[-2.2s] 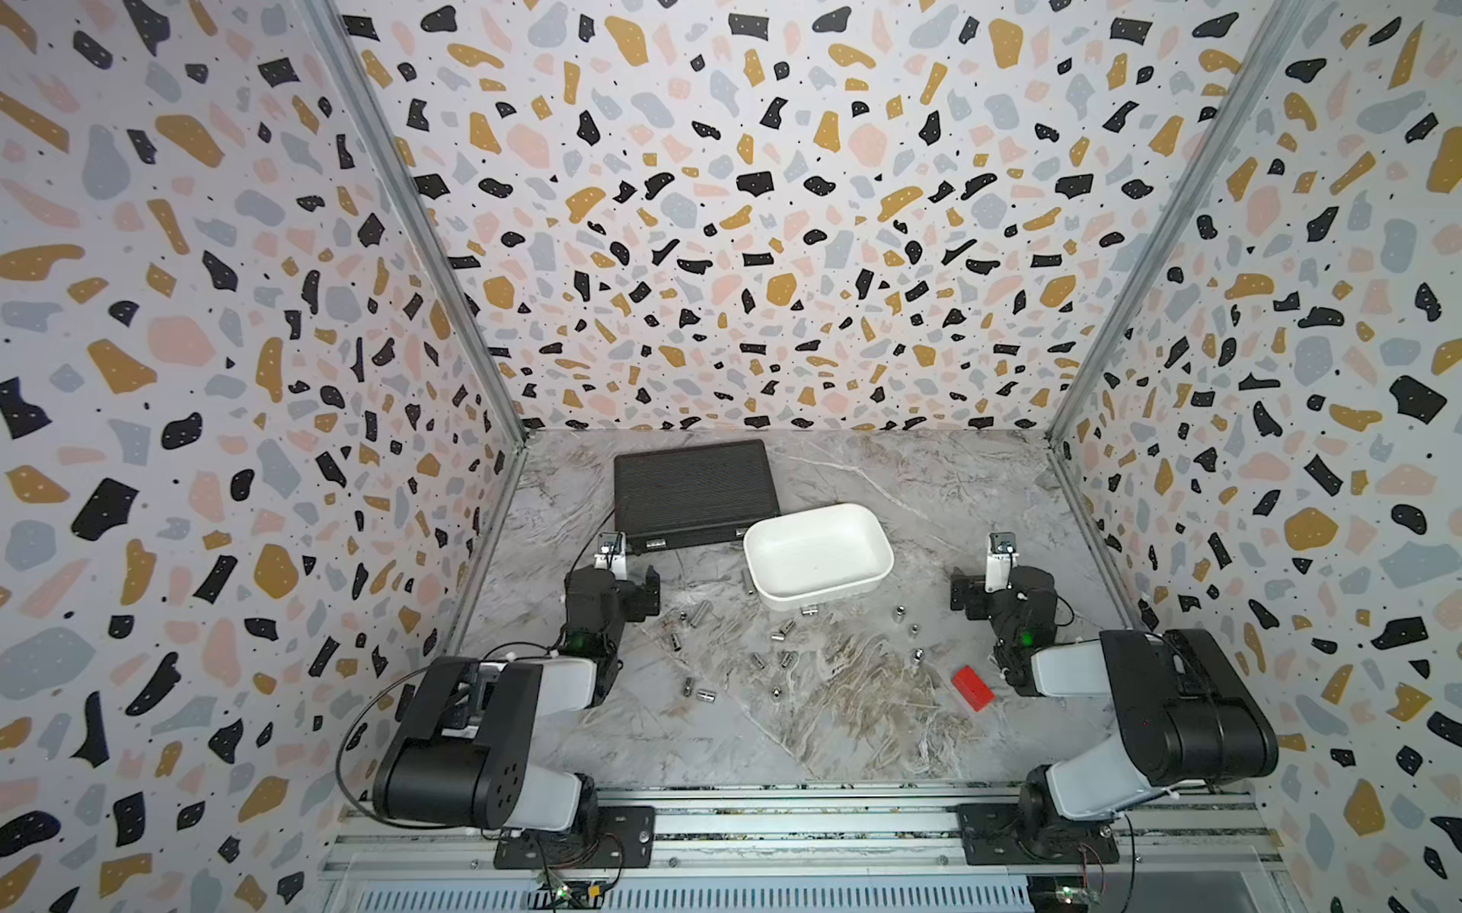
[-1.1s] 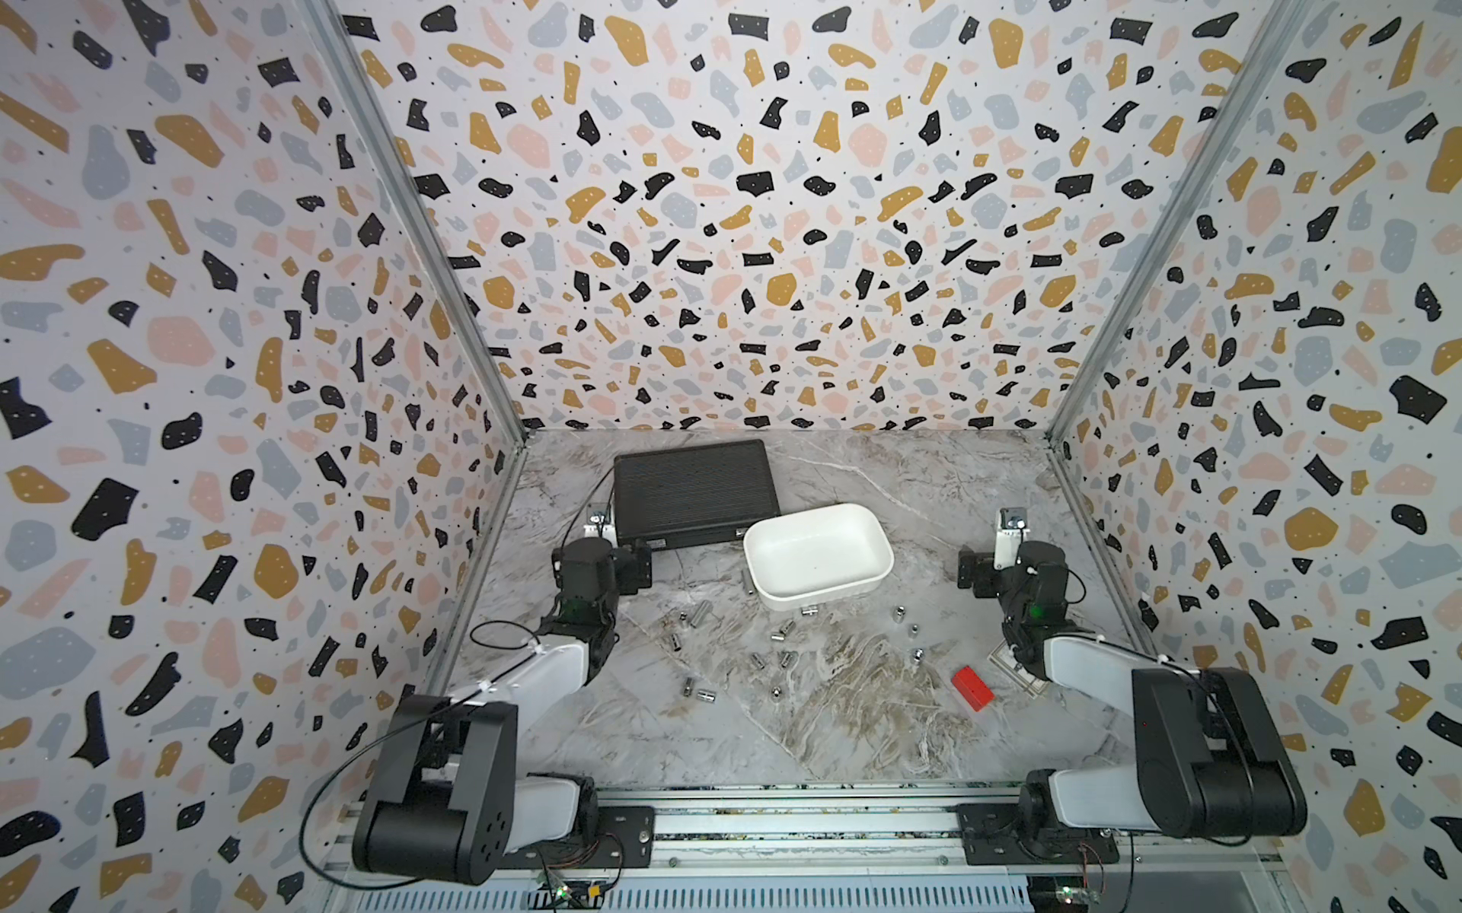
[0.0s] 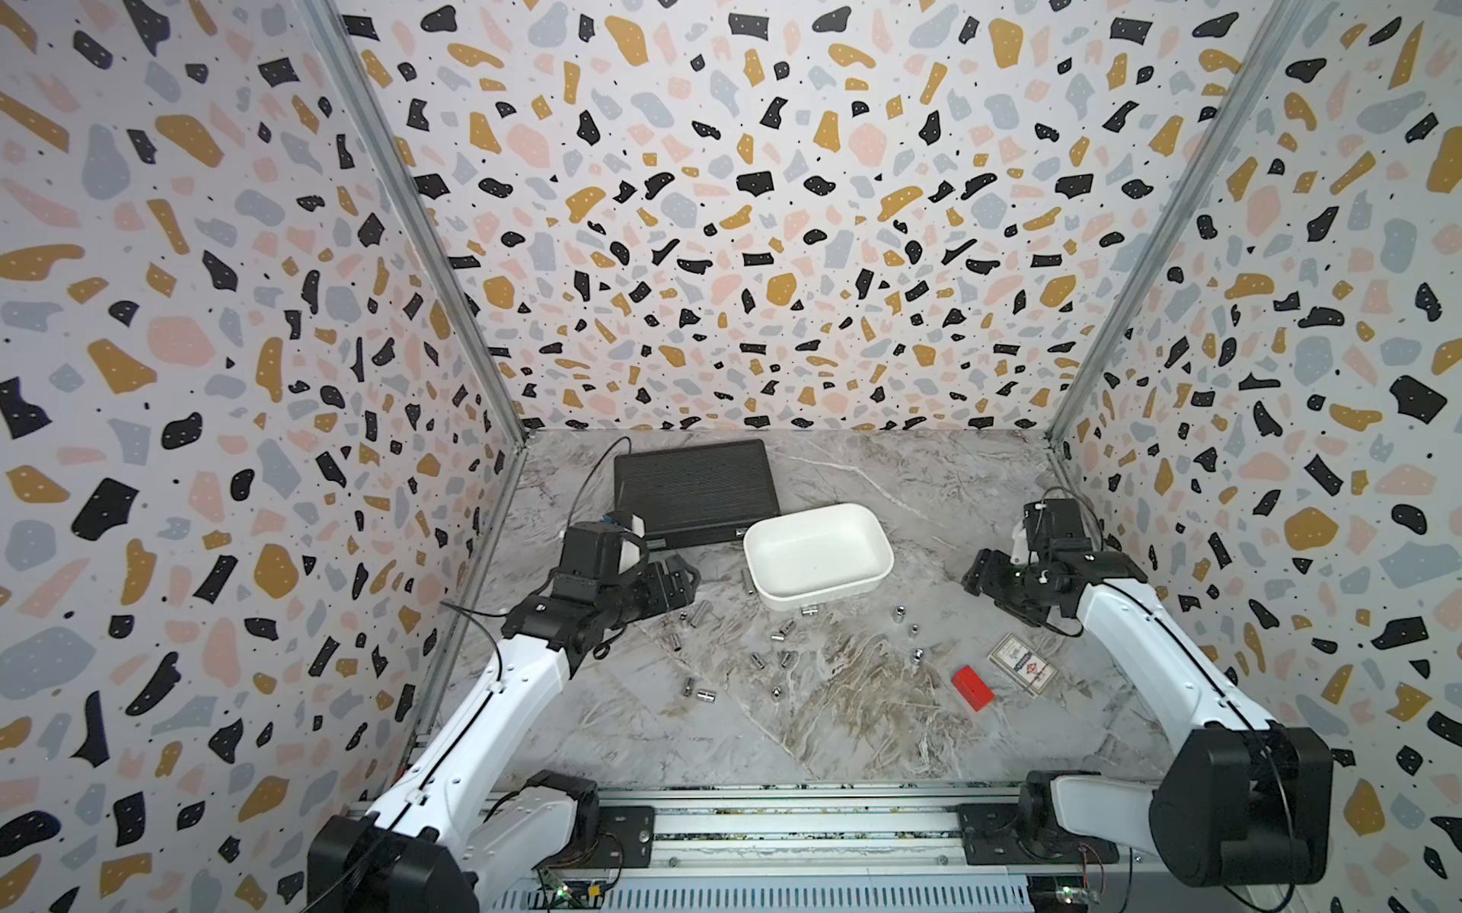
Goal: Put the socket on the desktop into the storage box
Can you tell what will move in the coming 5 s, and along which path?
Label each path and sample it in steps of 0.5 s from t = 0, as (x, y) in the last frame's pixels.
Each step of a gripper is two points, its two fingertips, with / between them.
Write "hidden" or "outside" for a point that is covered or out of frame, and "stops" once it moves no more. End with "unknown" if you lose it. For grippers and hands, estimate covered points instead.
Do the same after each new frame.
small metal socket: (900, 612) (900, 612) (900, 612) (900, 612) (900, 612) (902, 605) hidden hidden hidden hidden (862, 552)
left gripper: (694, 596)/(690, 573) (732, 632)/(725, 611) (732, 642)/(726, 622) (730, 645)/(723, 624) stops
right gripper: (964, 589)/(971, 568) (922, 616)/(928, 596) (900, 612)/(906, 595) (896, 613)/(902, 600) (898, 616)/(902, 606) (900, 602)/(905, 593) (895, 567)/(900, 558) (874, 556)/(878, 547) stops

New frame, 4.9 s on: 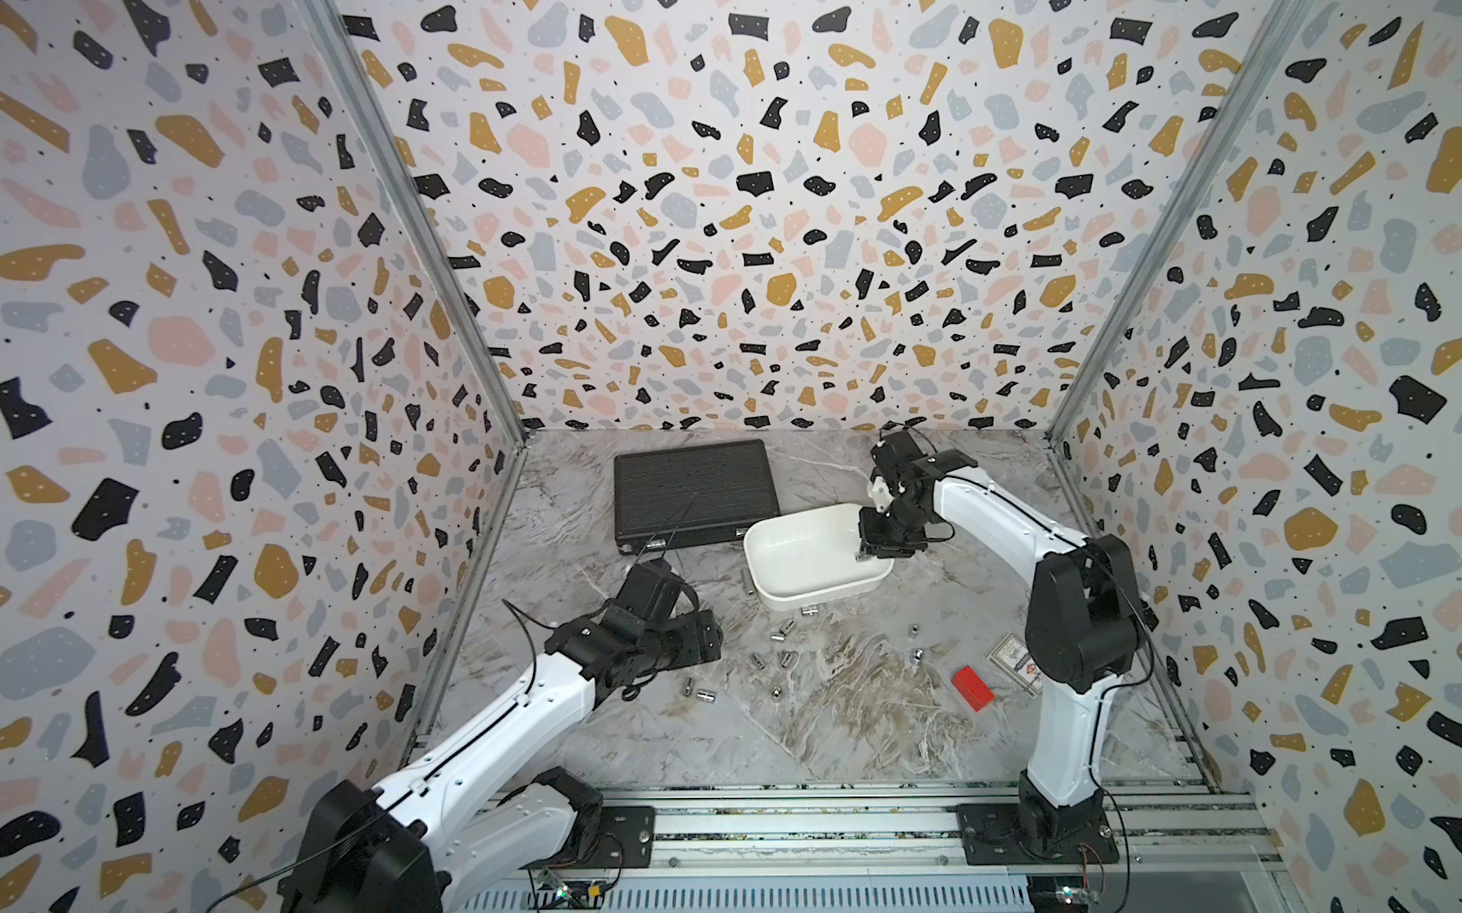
left gripper: (720, 648)/(715, 625) (714, 640)/(709, 617) (706, 630)/(701, 607) (702, 624)/(700, 604) (698, 621)/(695, 603) (695, 623)/(691, 606) (693, 623)/(688, 609) (690, 623)/(687, 611) (688, 623)/(685, 614) (689, 616)/(687, 607) (700, 593)/(697, 584)
right gripper: (863, 559)/(870, 543) (874, 566)/(881, 550) (884, 593)/(891, 577) (877, 615)/(883, 599) (870, 624)/(876, 608) stops

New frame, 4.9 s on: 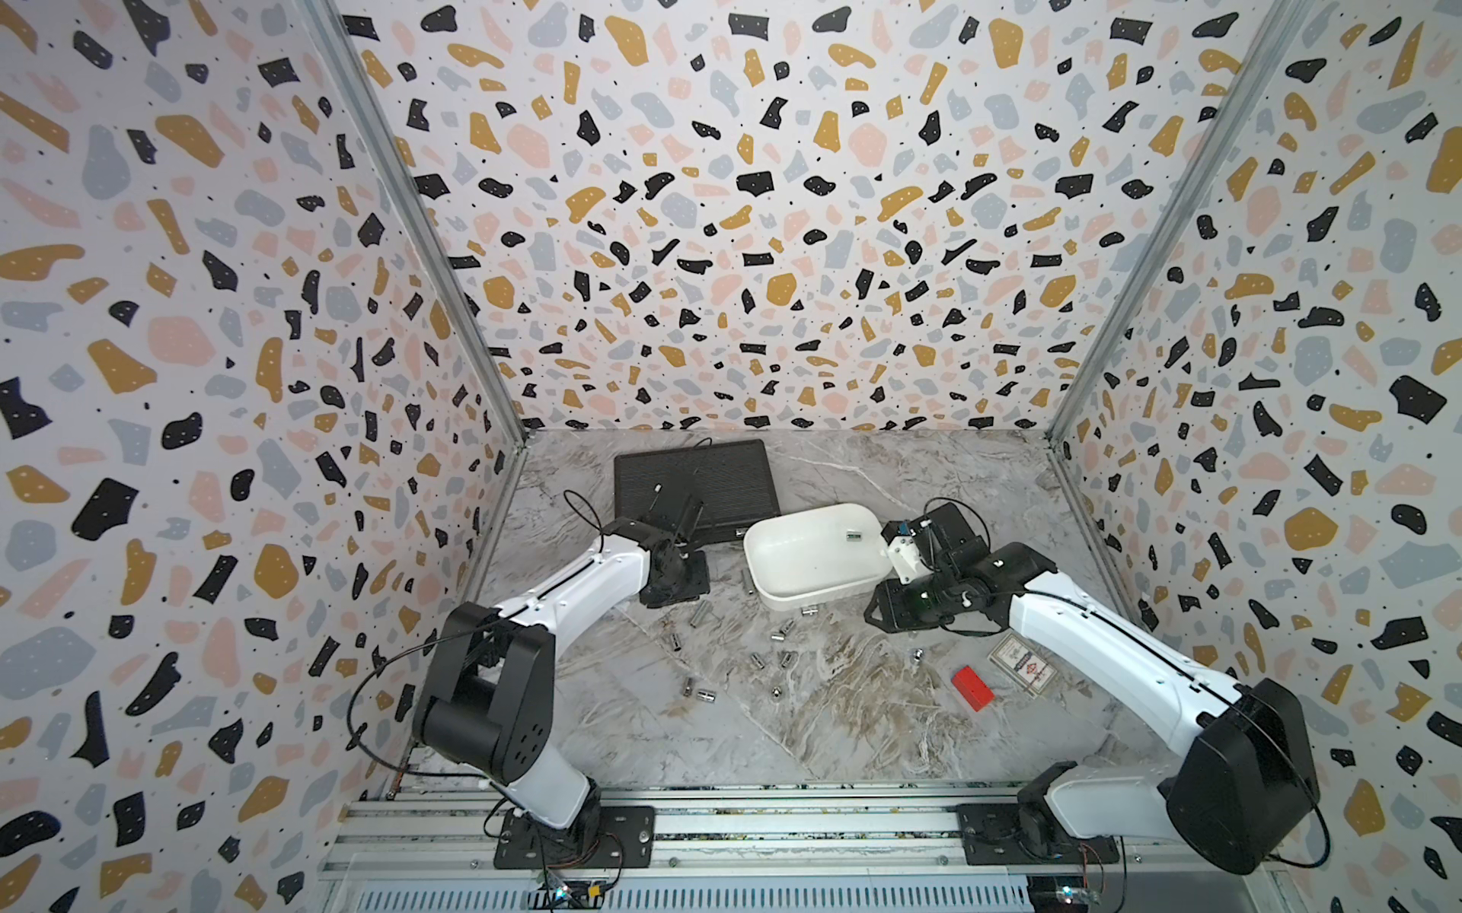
left gripper: (694, 598)/(692, 589) (723, 575)/(721, 566) (762, 565)/(759, 556) (784, 569)/(782, 560) (788, 573)/(786, 564) (788, 578)/(786, 561) (784, 583)/(782, 565) (773, 618)/(771, 600) (774, 646)/(772, 628) (791, 657)/(789, 638) (798, 662)/(795, 644)
right gripper: (866, 623)/(873, 607) (868, 624)/(875, 608) (869, 625)/(875, 609) (871, 625)/(878, 609) (873, 625)/(880, 609) (874, 626)/(881, 610) (877, 627)/(884, 611) (886, 626)/(892, 610) (899, 623)/(906, 607) (904, 630)/(911, 614) (905, 636)/(912, 621)

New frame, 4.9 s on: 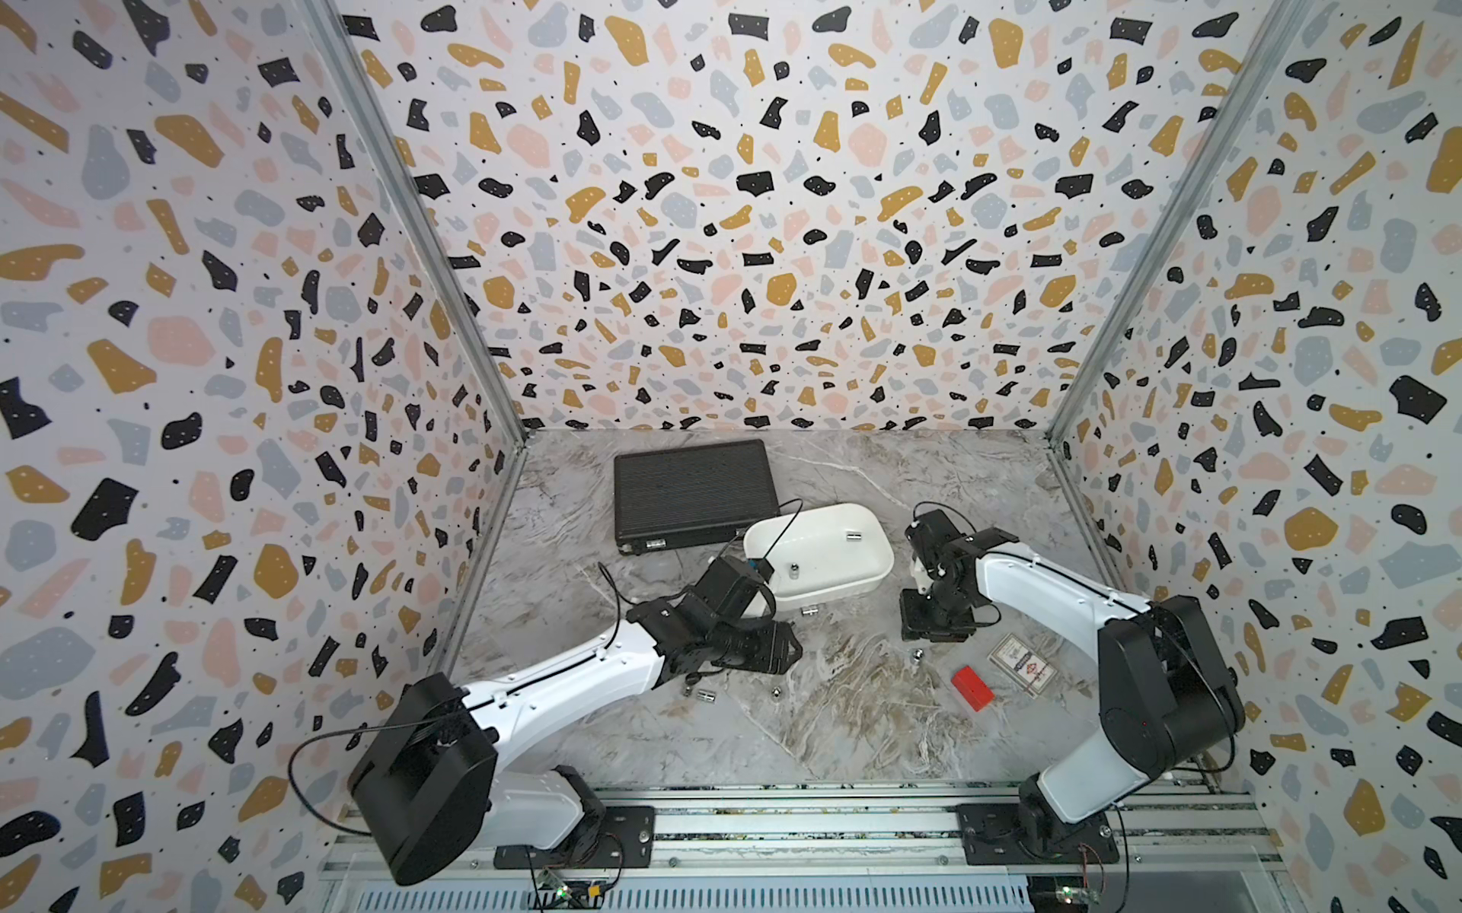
left gripper: (797, 662)/(795, 644) (799, 662)/(797, 644) (800, 662)/(797, 644) (799, 661)/(797, 643) (795, 659)/(792, 640) (781, 653)/(779, 635) (756, 637)/(754, 619) (736, 639)/(733, 621) stops
right gripper: (905, 637)/(911, 621) (905, 634)/(913, 621) (907, 632)/(914, 622) (909, 631)/(914, 622) (908, 618)/(913, 609) (902, 580)/(907, 571) (880, 557)/(884, 548) (866, 555)/(870, 546) (861, 557)/(868, 543) (861, 557)/(868, 543) (872, 565)/(879, 550)

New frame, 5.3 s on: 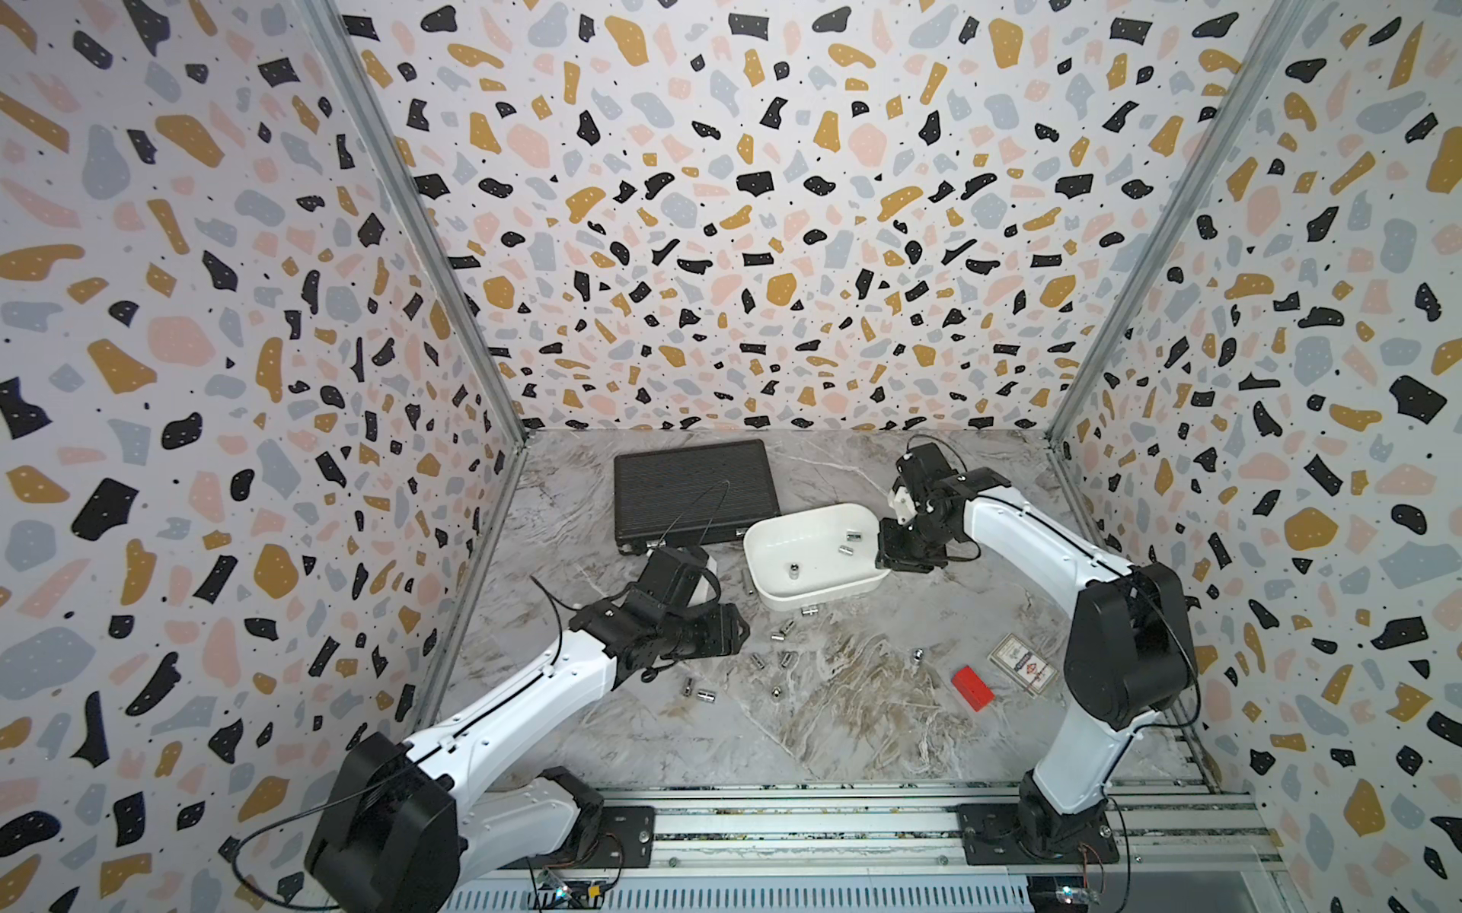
left gripper: (747, 641)/(745, 623) (777, 655)/(774, 637) (798, 662)/(796, 644) (807, 670)/(805, 652) (811, 676)/(809, 657) (811, 676)/(809, 657) (811, 676)/(809, 657) (807, 673)/(805, 655) (797, 665)/(795, 647) (764, 649)/(762, 631) (736, 643)/(734, 624)
right gripper: (880, 571)/(886, 555) (898, 596)/(905, 580) (908, 623)/(915, 607) (913, 640)/(920, 624) (916, 651)/(923, 636) (915, 655)/(922, 642) (914, 658)/(921, 648) (914, 657)/(920, 648) (912, 645)/(916, 635) (896, 601)/(900, 592) (870, 565)/(875, 556)

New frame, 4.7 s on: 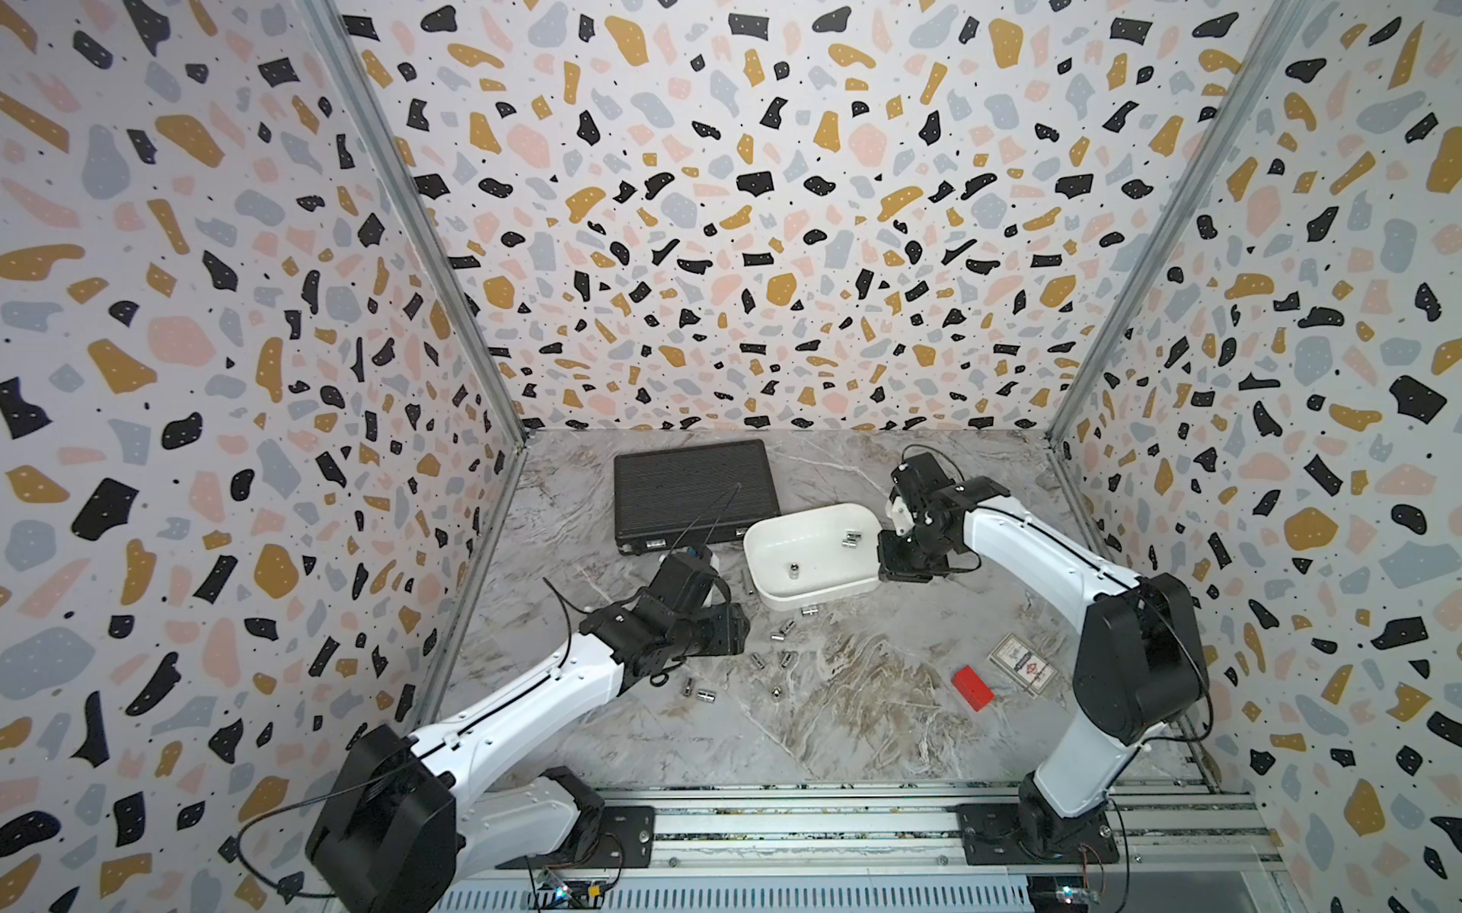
left gripper: (745, 641)/(742, 623) (729, 644)/(726, 625) (717, 650)/(714, 629) (713, 651)/(711, 630) (713, 651)/(710, 630) (709, 652)/(706, 632) (704, 653)/(702, 632) (695, 644)/(693, 626) (688, 646)/(686, 630) stops
right gripper: (886, 580)/(891, 571) (857, 552)/(861, 543) (843, 560)/(847, 551) (837, 561)/(843, 548) (836, 558)/(843, 542) (838, 563)/(845, 547) (838, 587)/(845, 571) (830, 621)/(837, 605) (804, 649)/(813, 633) stops

